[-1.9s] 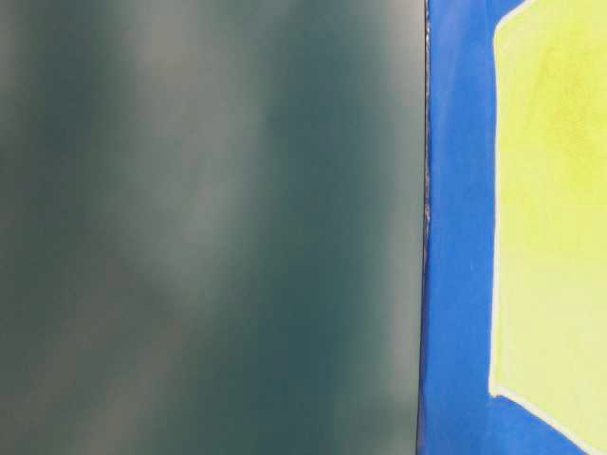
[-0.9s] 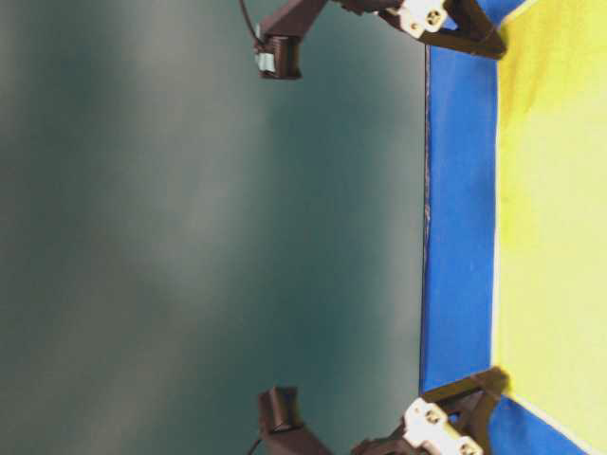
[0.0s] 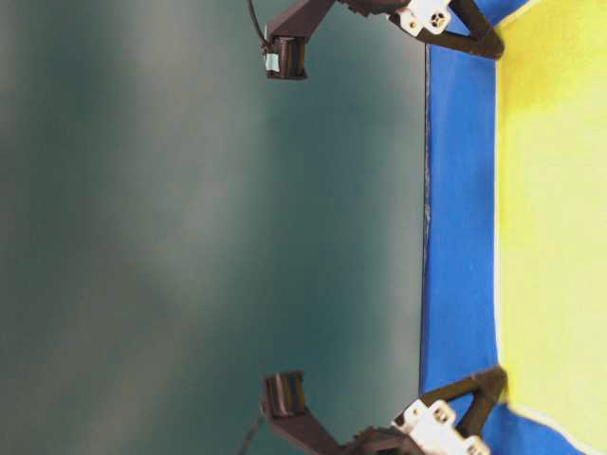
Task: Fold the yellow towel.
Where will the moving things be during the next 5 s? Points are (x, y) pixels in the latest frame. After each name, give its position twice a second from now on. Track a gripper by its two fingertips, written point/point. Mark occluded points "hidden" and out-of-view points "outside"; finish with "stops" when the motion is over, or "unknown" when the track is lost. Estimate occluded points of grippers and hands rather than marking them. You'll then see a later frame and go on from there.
yellow towel: (554, 216) (562, 220) (571, 223) (579, 226) (585, 226) (590, 226) (593, 226) (593, 226) (593, 227) (588, 231) (542, 233)
left gripper: (500, 369)/(505, 375) (530, 394)/(537, 401) (559, 419)/(569, 427) (583, 439)/(596, 448) outside outside (533, 408)/(580, 433) (568, 407)/(605, 424) (587, 412)/(605, 422) (583, 422)/(589, 428) (489, 426)/(494, 435)

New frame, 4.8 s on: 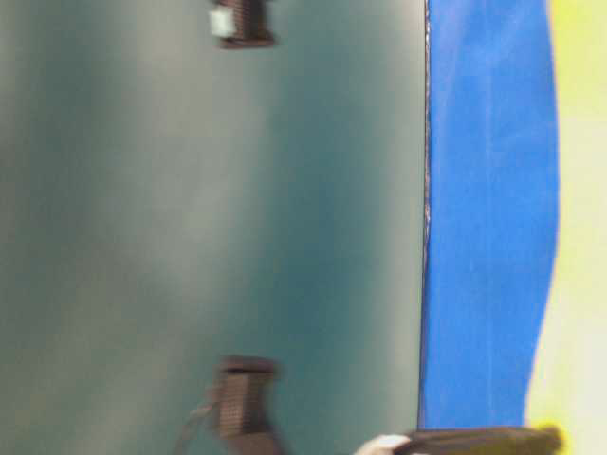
yellow towel: (578, 237) (482, 228) (454, 237) (465, 162) (480, 114) (484, 30) (512, 93) (536, 149) (537, 163) (541, 174) (541, 174)
left gripper: (555, 432)/(560, 441) (378, 415)/(385, 425) (359, 374)/(367, 383) (375, 153)/(389, 162) (403, 98)/(419, 111) outside outside (595, 160)/(605, 168) (551, 197)/(583, 197) (421, 282)/(440, 297) (279, 393)/(289, 404)
right gripper: outside outside (338, 48)/(343, 42) (312, 158)/(317, 151) (303, 159)/(307, 153) outside outside (390, 209)/(396, 203) (383, 217)/(391, 210) (326, 174)/(332, 169) (261, 61)/(267, 56)

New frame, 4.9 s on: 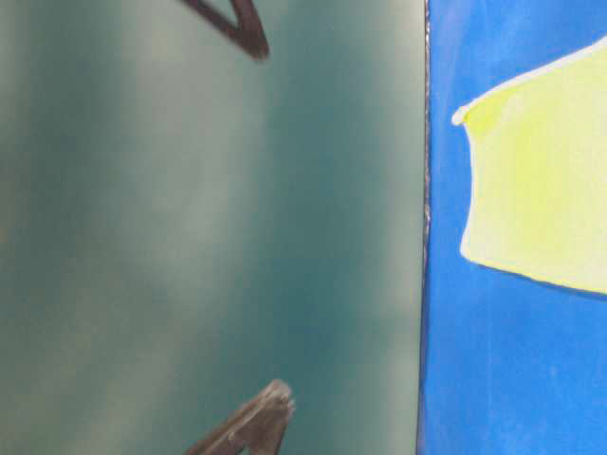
yellow towel: (541, 174) (541, 174) (541, 174) (541, 174) (541, 174) (542, 174) (541, 174) (529, 170) (522, 169) (544, 163) (566, 154)
left gripper: (279, 383)/(289, 394) (283, 445)/(290, 450) (338, 373)/(346, 378) (394, 300)/(402, 305) (443, 241)/(451, 247) (463, 242)/(470, 248) (474, 242)/(480, 248) (444, 240)/(450, 246) (438, 247)/(445, 254) (510, 268)/(520, 276) (590, 283)/(601, 294)
right gripper: (261, 61)/(267, 56) outside outside outside (463, 122)/(470, 116) (476, 123)/(482, 116) (482, 120)/(488, 113) (453, 107)/(458, 100) (438, 98)/(444, 91) (497, 71)/(505, 63) (570, 37)/(576, 28)

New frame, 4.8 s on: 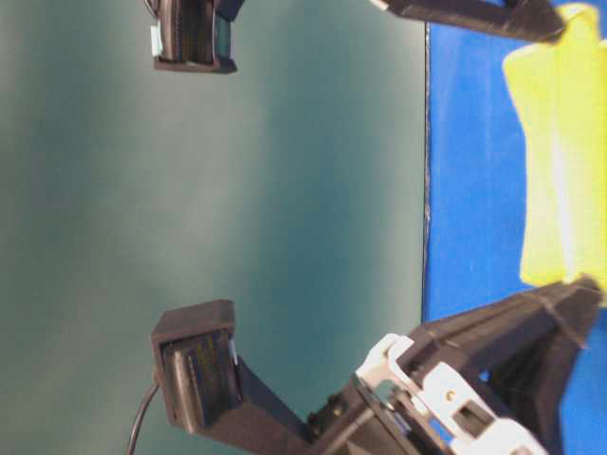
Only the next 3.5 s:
left gripper: (586, 280)/(599, 290) (597, 289)/(605, 301) (589, 308)/(599, 356) (522, 327)/(570, 362) outside outside outside outside
right gripper: (555, 40)/(563, 30) (594, 33)/(597, 24) (579, 29)/(585, 13) (469, 38)/(503, 17) outside outside outside outside

